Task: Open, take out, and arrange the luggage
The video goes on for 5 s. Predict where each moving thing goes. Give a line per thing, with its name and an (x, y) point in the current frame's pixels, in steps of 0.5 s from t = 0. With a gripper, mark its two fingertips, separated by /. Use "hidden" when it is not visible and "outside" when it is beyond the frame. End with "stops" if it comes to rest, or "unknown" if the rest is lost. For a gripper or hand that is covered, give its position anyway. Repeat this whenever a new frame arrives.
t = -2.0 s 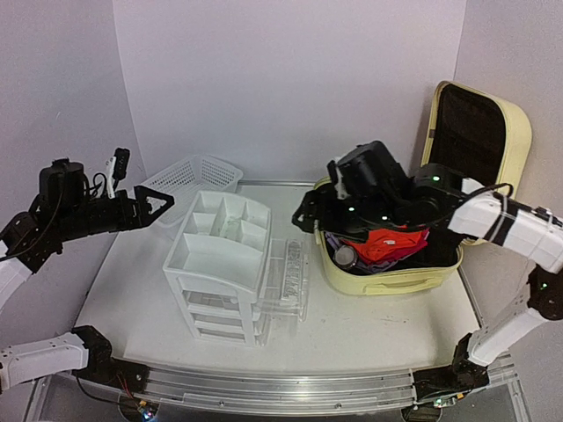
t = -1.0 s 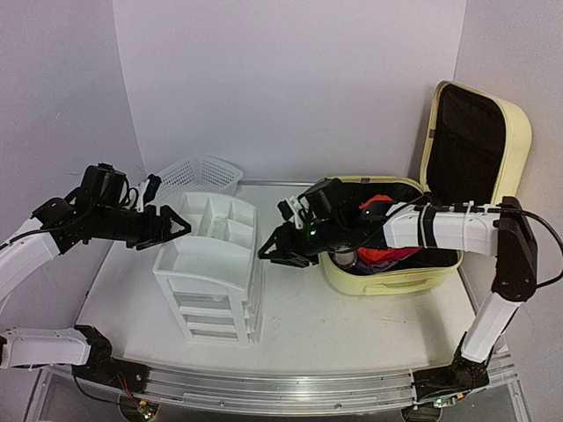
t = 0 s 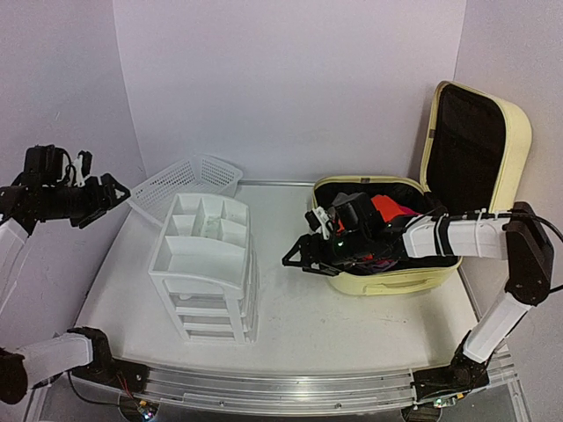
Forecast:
clear middle drawer: (216, 281) (217, 281) (218, 281) (218, 281) (219, 281) (221, 281) (234, 283) (255, 283) stops
robot's left gripper: (107, 210)/(131, 195) (160, 273)/(161, 269) (179, 282)/(179, 282) (188, 287)/(188, 286) (189, 287)/(189, 287) (188, 285)/(189, 283) (187, 284)/(190, 279) (180, 282)/(187, 273) (152, 291)/(164, 279) (143, 271)/(155, 258) (141, 265)/(153, 253)
robot's right gripper: (284, 261)/(303, 268) (280, 263)/(298, 270) (275, 265)/(295, 273) (257, 276)/(281, 285) (257, 269)/(286, 274) (255, 273)/(284, 273) (266, 274)/(296, 269) (277, 256)/(313, 247) (322, 199)/(354, 207) (326, 202)/(344, 211) (326, 202)/(342, 212)

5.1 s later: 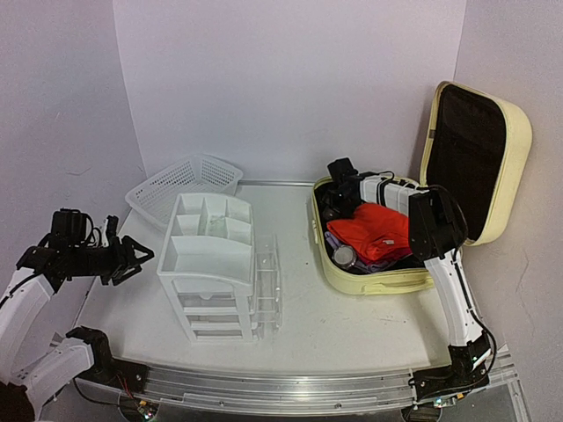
clear middle drawer: (256, 283) (256, 283) (256, 283) (256, 283) (257, 283) (252, 283) (221, 281) (227, 279) stops
clear bottom drawer: (225, 295) (225, 295) (225, 295) (225, 295) (225, 295) (225, 295) (222, 295) (233, 295) (235, 295) (244, 295) (247, 295)
small translucent bottle: (333, 209) (352, 178) (308, 239) (284, 253) (272, 258) (267, 260) hidden hidden hidden hidden hidden
robot's left gripper: (140, 266)/(152, 253) (140, 268)/(152, 255) (142, 272)/(155, 259) (141, 268)/(154, 255) (146, 274)/(158, 261) (164, 299)/(176, 290) (175, 299)/(184, 293) (198, 300)/(198, 300) (197, 301)/(198, 300) (209, 303)/(209, 303) (210, 302)/(210, 302)
robot's right gripper: (329, 203)/(342, 212) (344, 169)/(357, 181) (293, 231)/(308, 243) (262, 252)/(279, 264) (298, 252)/(314, 255) (275, 280)/(286, 280) (255, 273)/(267, 278) (274, 276)/(290, 279) (274, 283)/(289, 285) (264, 289)/(283, 292) (266, 284)/(286, 285)

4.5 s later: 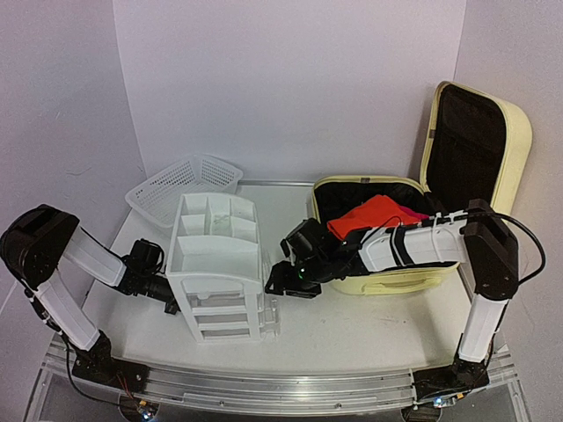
clear bottom drawer: (245, 295) (248, 295) (263, 293) (275, 293) stops
clear pink blush compact: hidden hidden hidden hidden (345, 257) (345, 257) (344, 257) (342, 257) (341, 254) (339, 242) (332, 232)
robot's left gripper: (209, 303)/(209, 302) (209, 302)/(210, 302) (205, 303)/(206, 302) (199, 298)/(201, 295) (164, 298)/(177, 285) (139, 285)/(157, 270) (128, 260)/(147, 245) (124, 249)/(143, 234) (122, 243)/(142, 230) (122, 242)/(142, 230) (113, 232)/(131, 221)
robot's right gripper: (266, 290)/(286, 292) (266, 284)/(286, 285) (294, 287)/(309, 286) (290, 271)/(321, 265) (333, 231)/(364, 226) (339, 238)/(359, 241) (335, 254)/(359, 266) (332, 249)/(354, 267) (335, 252)/(352, 266) (338, 225)/(358, 240) (315, 227)/(332, 231)

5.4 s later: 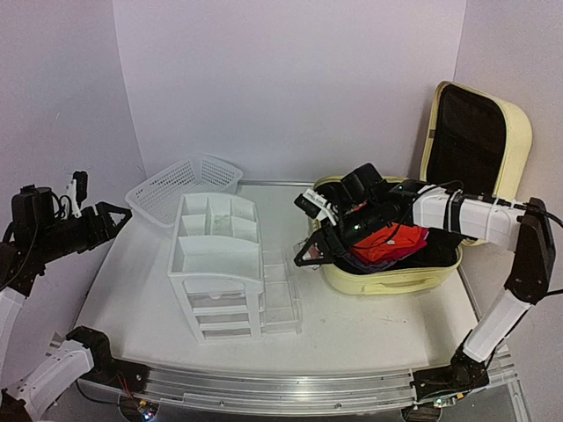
clear pink blush compact: (308, 252) (289, 279) (281, 284) (276, 306) (275, 309) (275, 309) (274, 309) (271, 308) stops
folded red garment: (377, 229) (377, 229) (377, 229) (377, 229) (377, 229) (377, 229) (374, 228) (366, 227) stops
robot's left gripper: (114, 223)/(130, 213) (115, 227)/(130, 218) (117, 231)/(132, 222) (119, 233)/(135, 225) (134, 265)/(150, 253) (167, 287)/(175, 280) (181, 287)/(188, 282) (180, 283)/(188, 278) (169, 268)/(179, 263) (164, 269)/(175, 264) (165, 263)/(174, 258)
robot's right gripper: (297, 262)/(306, 255) (280, 288)/(289, 278) (272, 294)/(282, 282) (269, 291)/(283, 277) (303, 271)/(322, 267) (308, 283)/(313, 282) (284, 273)/(289, 273) (269, 279)/(282, 278) (287, 284)/(299, 281) (292, 287)/(301, 284) (300, 296)/(305, 294)

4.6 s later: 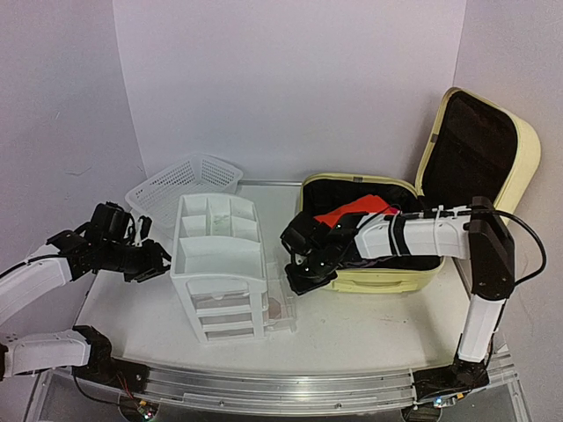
white drawer organizer: (221, 266) (221, 266) (216, 266) (198, 266) (153, 268) (114, 270) (114, 268) (116, 262) (119, 249) stops
clear top drawer: (224, 262) (224, 262) (220, 262) (202, 261) (157, 264) (119, 266) (119, 265) (120, 259) (122, 245) stops
clear middle drawer: (228, 280) (228, 280) (224, 280) (206, 280) (163, 281) (126, 283) (126, 282) (127, 275) (129, 261) stops
clear bottom drawer: (268, 293) (265, 294) (229, 295) (212, 295) (168, 297) (132, 298) (132, 297) (133, 289) (135, 275) stops
white perforated basket: (186, 194) (186, 194) (186, 194) (186, 194) (186, 194) (186, 194) (186, 194) (186, 194) (188, 195) (202, 204) (216, 212)
robot's left gripper: (164, 269)/(175, 263) (166, 263)/(175, 258) (168, 264)/(175, 259) (109, 233)/(123, 225) (71, 206)/(86, 198) (112, 202)/(128, 196) (201, 183)/(222, 186) (213, 185)/(236, 195) (190, 205)/(209, 219) (201, 221)/(215, 229) (235, 242)/(255, 248)
robot's right gripper: (292, 288)/(304, 284) (296, 300)/(301, 298) (267, 296)/(274, 294) (249, 294)/(259, 292) (190, 295)/(202, 293) (171, 302)/(189, 300) (270, 249)/(308, 234) (353, 253)/(390, 237) (354, 257)/(392, 241) (348, 262)/(386, 245) (348, 262)/(386, 245)

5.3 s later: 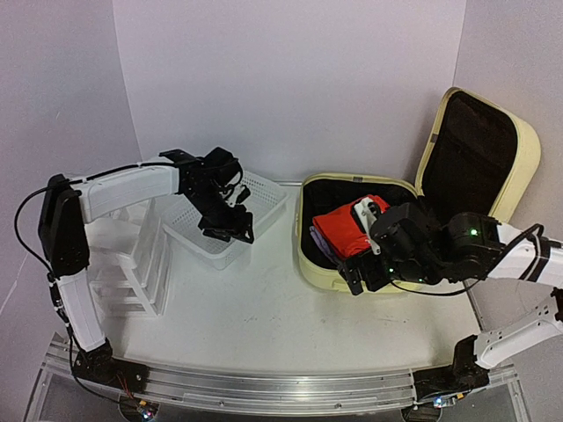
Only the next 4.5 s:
white perforated basket: (225, 218) (225, 218) (234, 229) (241, 244) stops
robot's left gripper: (230, 241)/(252, 242) (213, 235)/(239, 246) (243, 271)/(262, 274) (282, 278)/(301, 277) (271, 270)/(292, 273) (220, 194)/(251, 210) (197, 153)/(235, 165) (196, 140)/(233, 156) (189, 136)/(227, 151) (190, 137)/(228, 151)
robot's right gripper: (340, 269)/(377, 250) (319, 273)/(356, 251) (331, 265)/(368, 246) (335, 265)/(372, 245) (349, 250)/(383, 231) (335, 237)/(357, 220) (328, 240)/(345, 226) stops

